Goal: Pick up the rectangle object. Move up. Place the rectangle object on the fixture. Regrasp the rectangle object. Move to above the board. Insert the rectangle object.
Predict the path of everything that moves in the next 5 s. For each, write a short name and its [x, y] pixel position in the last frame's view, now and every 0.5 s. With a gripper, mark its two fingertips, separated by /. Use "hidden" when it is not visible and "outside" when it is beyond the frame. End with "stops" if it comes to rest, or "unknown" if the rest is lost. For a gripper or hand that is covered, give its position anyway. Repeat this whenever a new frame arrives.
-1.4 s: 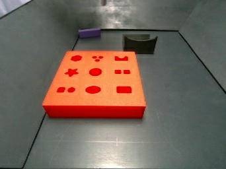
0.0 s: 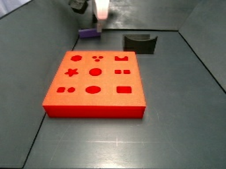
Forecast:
purple rectangular block: [90, 33] [90, 33] [90, 34] [90, 34] [89, 31] [88, 27] [88, 17] hidden hidden [93, 2] [106, 7]
gripper: [100, 31]/[95, 24] [98, 36]/[95, 28] [98, 40]/[95, 32] [97, 37]/[96, 34] [97, 35]/[95, 31] [96, 30]/[94, 27] [96, 21]/[94, 18] [95, 9]/[93, 6] outside [103, 2]/outside [117, 9]/[108, 7]

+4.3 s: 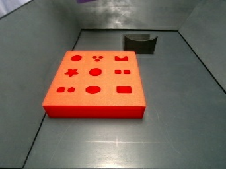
purple rectangular block: [88, 0] [100, 4] [115, 8] [131, 5] [136, 4] [141, 3] [141, 18] [140, 33] [139, 37] stops
gripper: outside [111, 7]/[104, 5] [125, 11]/[114, 10] [138, 6]/[127, 7] [144, 2]/[133, 3] [147, 5]/[136, 5] [144, 26]/[134, 26] [143, 41]/[134, 40] [147, 43]/[131, 43] [151, 33]/[131, 33] [154, 18]/[132, 18]

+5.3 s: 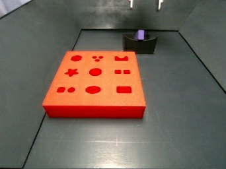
gripper: [158, 11]/[134, 10] [162, 2]/[136, 0] [161, 2]/outside [160, 0]/outside outside outside outside [151, 17]/[129, 15] [149, 31]/[128, 31] [149, 38]/[129, 38] [143, 38]/[134, 38]

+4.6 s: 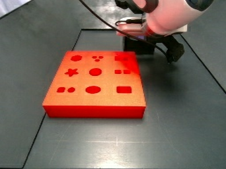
purple rectangular block: [139, 37] [138, 34] [138, 18] hidden hidden hidden hidden hidden [117, 0] [123, 1] [125, 8]
gripper: [149, 38]/[129, 38] [143, 36]/[134, 36] [144, 20]/[134, 19] [145, 1]/[135, 0] outside outside outside outside outside outside outside

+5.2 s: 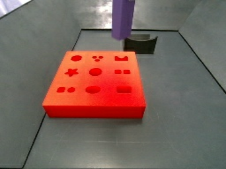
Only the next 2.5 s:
purple rectangular block: [123, 12] [127, 30] [125, 47] [124, 61] [124, 70] [129, 77]
gripper: outside [135, 31]/[124, 23] [129, 49]/[125, 40] [127, 62]/[125, 53] [125, 73]/[124, 63] [133, 80]/[131, 70]

